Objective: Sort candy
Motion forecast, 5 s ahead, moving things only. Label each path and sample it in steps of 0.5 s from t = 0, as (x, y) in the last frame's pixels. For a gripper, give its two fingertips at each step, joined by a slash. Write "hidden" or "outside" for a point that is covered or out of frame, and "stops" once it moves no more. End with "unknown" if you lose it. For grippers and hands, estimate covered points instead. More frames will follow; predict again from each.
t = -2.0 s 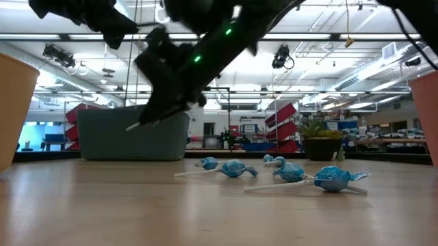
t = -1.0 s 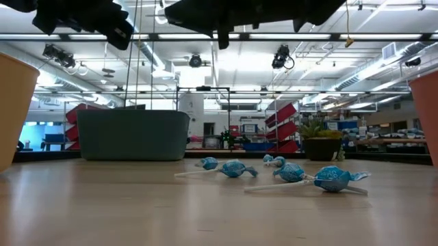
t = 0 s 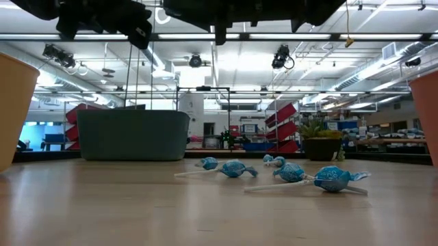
robot's left gripper: (150, 13)/(145, 8) (150, 11)/(145, 6) (153, 14)/(148, 9) (153, 14)/(149, 10) (151, 12)/(151, 12) (154, 13)/(154, 13) (151, 28)/(151, 28) (122, 90)/(122, 90) (106, 105)/(106, 105) (104, 112)/(104, 112) (104, 112)/(104, 112)
robot's right gripper: (166, 5)/(168, 9) (166, 6)/(168, 10) (167, 7)/(168, 11) (167, 7)/(168, 11) (167, 8)/(170, 15) (167, 11)/(174, 23) (176, 47)/(186, 57) stops

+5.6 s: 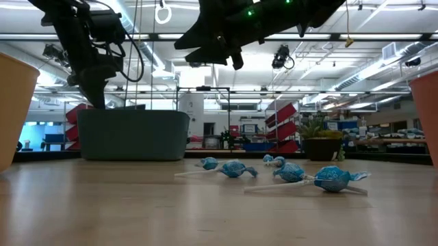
blue wrapped lollipop: (211, 163) (211, 163) (211, 163) (211, 163) (211, 163) (211, 163) (211, 163) (211, 163) (211, 163) (205, 151) (165, 72)
robot's left gripper: (104, 112)/(104, 112) (104, 112)/(105, 112) (105, 104)/(107, 105) (127, 70)/(128, 69) (146, 14)/(145, 10) outside stops
robot's right gripper: (176, 46)/(186, 57) (176, 46)/(186, 57) (176, 43)/(186, 54) (190, 41)/(198, 50) (223, 82)/(226, 84) (232, 129)/(229, 125) (227, 154)/(225, 147) (227, 171)/(225, 163) (227, 169)/(226, 168) (224, 165)/(224, 165) (172, 85)/(172, 85)

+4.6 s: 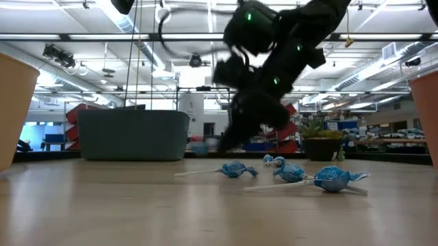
blue wrapped lollipop: (204, 148) (155, 53) (157, 42) (159, 31) stops
robot's left gripper: outside outside outside (140, 1)/outside (150, 19)/(142, 9) (157, 20)/(148, 9) (161, 26)/(153, 16) (163, 29)/(155, 19) stops
robot's right gripper: (217, 154)/(217, 154) (162, 63)/(162, 63) (155, 18)/(155, 18) (161, 29)/(161, 29) (162, 35)/(162, 35) stops

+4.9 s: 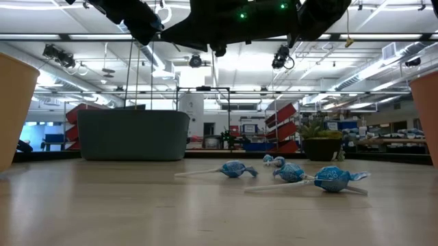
blue wrapped lollipop: (159, 28) (159, 28) (159, 28) (158, 30) (143, 26) (136, 34) (129, 50) (121, 69) (116, 83) (110, 97) hidden
robot's left gripper: (163, 28)/(156, 20) (162, 27)/(157, 21) (162, 27)/(157, 21) (162, 32)/(158, 26) (155, 26)/(151, 21) (145, 29)/(143, 26) (131, 54)/(132, 53) (122, 69)/(123, 68) (115, 81)/(116, 80) (112, 98)/(113, 98) (108, 109)/(109, 109)
robot's right gripper: (162, 36)/(163, 36) (162, 36)/(163, 36) (160, 34)/(165, 38) (160, 34)/(165, 38) (163, 37)/(168, 41) (167, 44)/(173, 47) stops

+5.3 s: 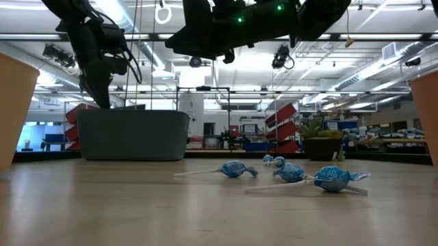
robot's left gripper: (107, 111)/(108, 110) (107, 111)/(108, 110) (107, 111)/(109, 110) (107, 111)/(109, 110) (108, 110)/(110, 109) (118, 96)/(120, 93) (146, 47)/(141, 37) (151, 8)/outside (168, 11)/(161, 1) (167, 1)/outside outside
robot's right gripper: (167, 44)/(174, 49) (167, 44)/(174, 49) (166, 44)/(174, 49) (167, 44)/(174, 49) (166, 44)/(174, 49) (179, 30)/(186, 36) (203, 42)/(208, 46) (217, 44)/(218, 51) (235, 44)/(235, 54) (249, 37)/(246, 49) (233, 88)/(233, 94)

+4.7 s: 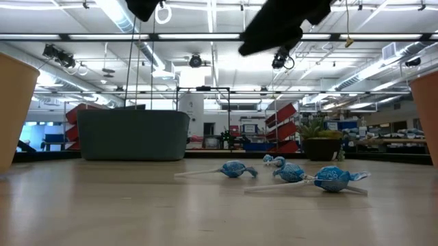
blue wrapped lollipop: (224, 169) (224, 169) (224, 169) (224, 169) (225, 169) (226, 169) (226, 169) (220, 151) (208, 119) (197, 88) (199, 10)
robot's right gripper: (246, 41)/(243, 52) (228, 113)/(228, 116) (217, 145)/(219, 145) (214, 143)/(217, 143) (201, 164)/(205, 160) (208, 177)/(211, 173) (212, 178)/(212, 176) (209, 174)/(209, 174) (201, 164)/(201, 164) (181, 108)/(181, 108) (179, 1)/(179, 1)

